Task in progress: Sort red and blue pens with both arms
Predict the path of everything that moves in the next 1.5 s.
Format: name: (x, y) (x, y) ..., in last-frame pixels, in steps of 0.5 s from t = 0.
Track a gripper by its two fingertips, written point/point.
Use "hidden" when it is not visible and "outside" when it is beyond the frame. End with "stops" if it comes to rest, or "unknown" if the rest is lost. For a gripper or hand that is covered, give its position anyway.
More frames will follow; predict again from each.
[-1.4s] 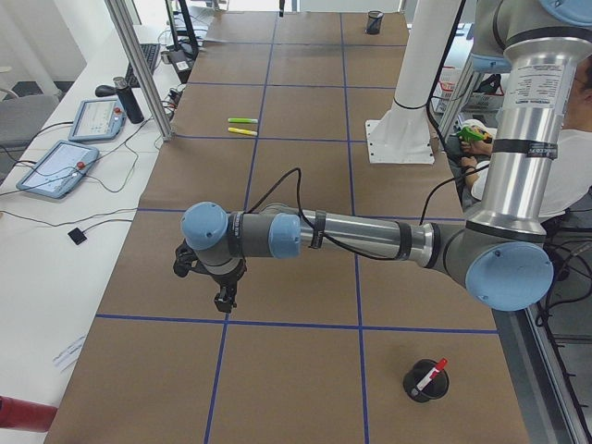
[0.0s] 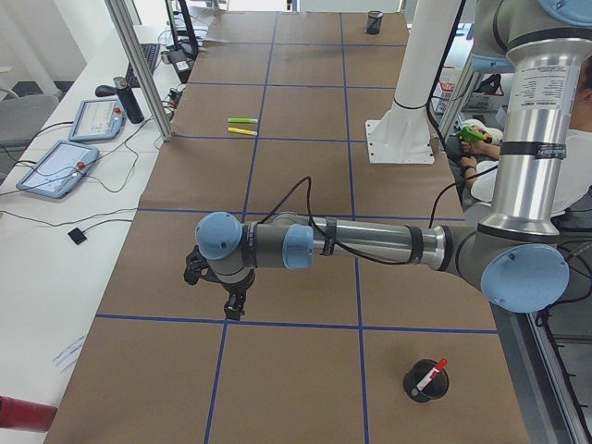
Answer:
robot's left gripper: (241, 312)/(250, 279) (242, 310)/(252, 277) (241, 305)/(251, 272) (239, 300)/(251, 268)

